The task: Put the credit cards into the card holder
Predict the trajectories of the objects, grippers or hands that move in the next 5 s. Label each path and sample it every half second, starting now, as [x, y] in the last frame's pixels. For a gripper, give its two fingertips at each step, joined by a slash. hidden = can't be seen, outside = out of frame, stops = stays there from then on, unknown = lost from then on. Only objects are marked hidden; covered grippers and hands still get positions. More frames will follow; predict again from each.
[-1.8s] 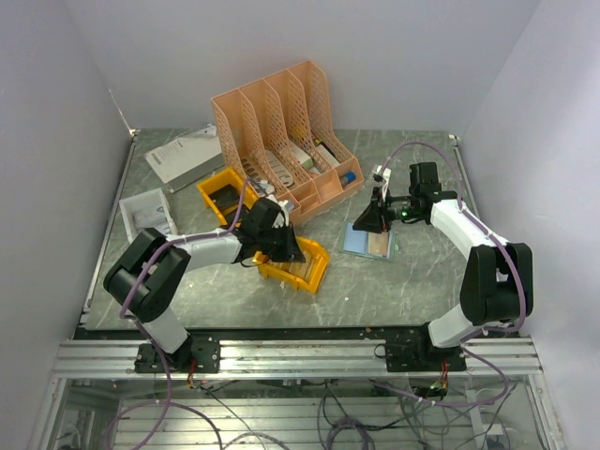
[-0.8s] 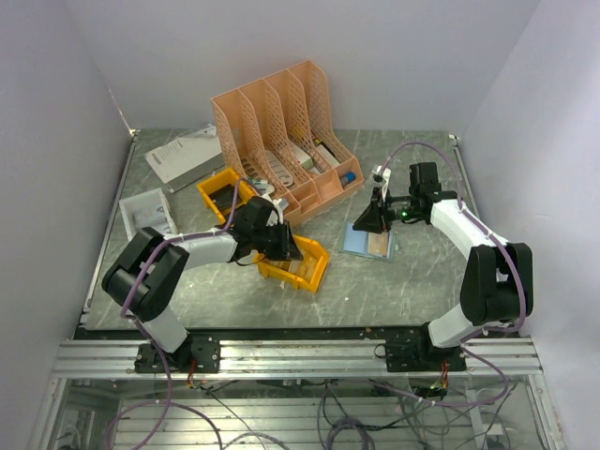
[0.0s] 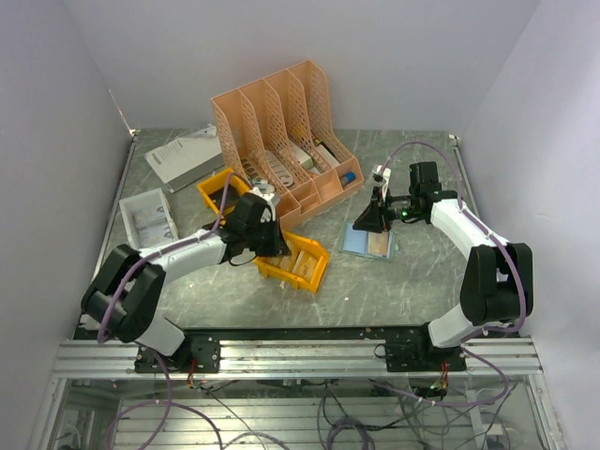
gold credit card: [285, 257] [294, 241] [303, 225] [333, 220] [350, 215] [353, 214] [354, 215] [353, 218] stops
robot's left gripper: [289, 252]/[289, 252] [278, 240]/[278, 240] [301, 219]/[301, 219] [332, 214]/[332, 214] [351, 212]/[351, 212] [352, 210]/[352, 210] [349, 209]/[352, 210] [348, 204]/[350, 206] [348, 212]/[349, 213] stops
robot's right gripper: [353, 227]/[354, 224] [353, 227]/[354, 224] [355, 224]/[355, 219] [362, 220]/[364, 213] [361, 224]/[361, 219] [359, 224]/[358, 221] [358, 225]/[358, 224] [356, 228]/[356, 227] stops

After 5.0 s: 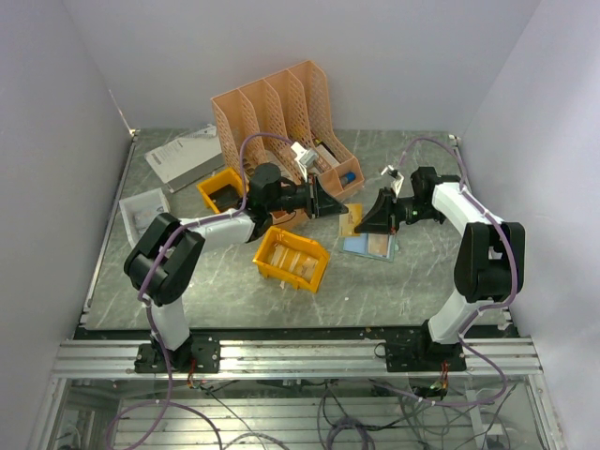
gold credit card: [351, 220] [346, 228] [351, 231] [354, 232] [357, 233] [361, 231] stops
robot's left gripper: [347, 211]/[347, 211] [342, 216]/[342, 216] [346, 220]/[346, 220] [351, 223]/[351, 223] [355, 224]/[355, 224] [357, 223]/[357, 223] stops
robot's right gripper: [355, 229]/[354, 229] [381, 222]/[382, 218] [392, 221]/[394, 219] [388, 230]/[390, 228] [394, 233]/[396, 231] [396, 237]/[397, 236] stops

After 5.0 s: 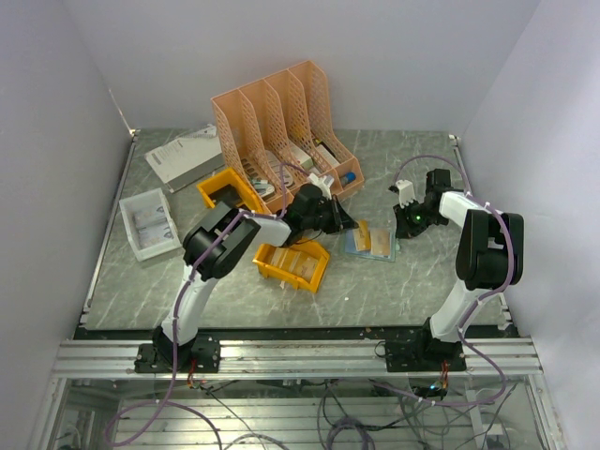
robot's left gripper: [358, 227]/[358, 227] [359, 228]/[359, 228] [360, 231]/[360, 231] [360, 233]/[360, 233] [362, 234]/[362, 234] [364, 233]/[364, 233] [365, 235]/[365, 235] stops

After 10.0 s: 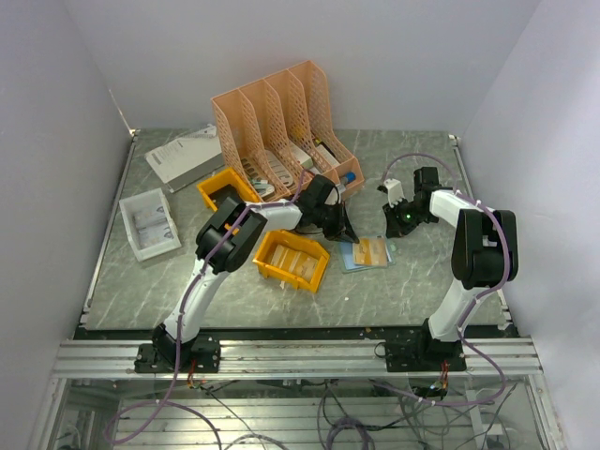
gold credit card: [362, 251] [364, 251] [365, 251] [366, 252] [368, 253] [368, 253] [368, 253] [369, 253] [370, 253] [372, 253] [378, 250]
robot's right gripper: [386, 236]/[388, 235] [386, 236]/[388, 235] [385, 236]/[389, 233] [378, 222]/[379, 221] [350, 265]/[350, 264] [349, 256]/[349, 255] [356, 254]/[355, 253] [350, 253]/[350, 251] [352, 256]/[352, 254] [358, 256]/[357, 255] [369, 254]/[369, 253]

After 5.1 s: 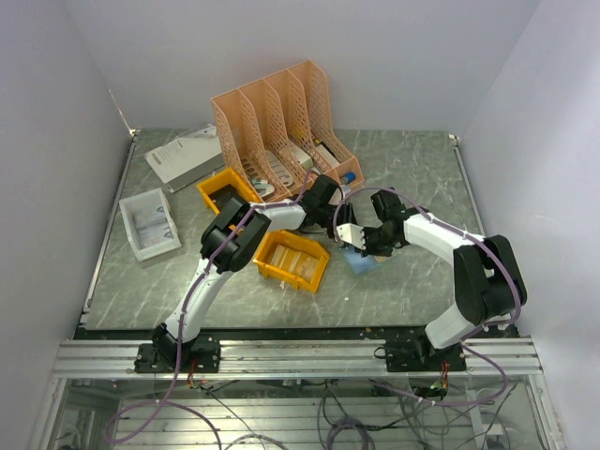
robot's left gripper: [359, 245]/[364, 243] [358, 242]/[364, 239] [348, 206]/[354, 206] [290, 194]/[300, 195] [260, 211]/[279, 209] [243, 224]/[265, 220] [220, 201]/[242, 206] [221, 196]/[232, 205] [224, 193]/[233, 203] [222, 196]/[230, 205] [221, 195]/[228, 203]
robot's right gripper: [370, 253]/[370, 252] [366, 251]/[366, 250] [368, 277]/[367, 276] [363, 276]/[363, 275] [361, 267]/[361, 266] [355, 248]/[355, 246] [343, 225]/[344, 217] [350, 228]/[351, 221] stops

